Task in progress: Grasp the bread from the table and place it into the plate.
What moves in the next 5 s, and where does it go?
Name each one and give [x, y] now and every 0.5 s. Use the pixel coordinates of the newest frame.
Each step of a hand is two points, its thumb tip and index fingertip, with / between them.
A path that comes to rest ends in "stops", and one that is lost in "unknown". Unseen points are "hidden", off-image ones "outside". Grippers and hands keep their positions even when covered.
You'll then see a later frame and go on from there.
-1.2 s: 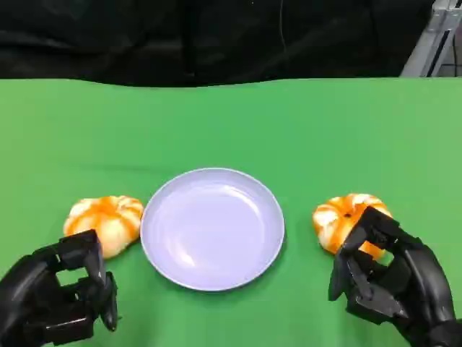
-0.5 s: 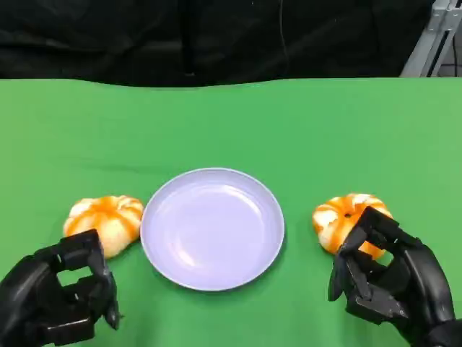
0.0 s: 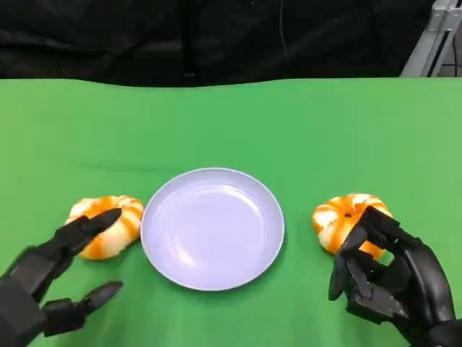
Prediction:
round orange-striped bread: [105, 226] [105, 226] [105, 226] [105, 226] [105, 226] [103, 226] [100, 217] [139, 204] [200, 217] [213, 237] [211, 240]
left robot hand: [122, 284]/[121, 210] [128, 273]/[128, 191] [122, 255]/[127, 192] [119, 247]/[127, 197] [119, 246]/[128, 199] [117, 243]/[124, 203] [114, 234]/[118, 199] [147, 225]/[156, 186] [202, 239]/[220, 200] [208, 259]/[234, 201] [199, 234]/[224, 203]

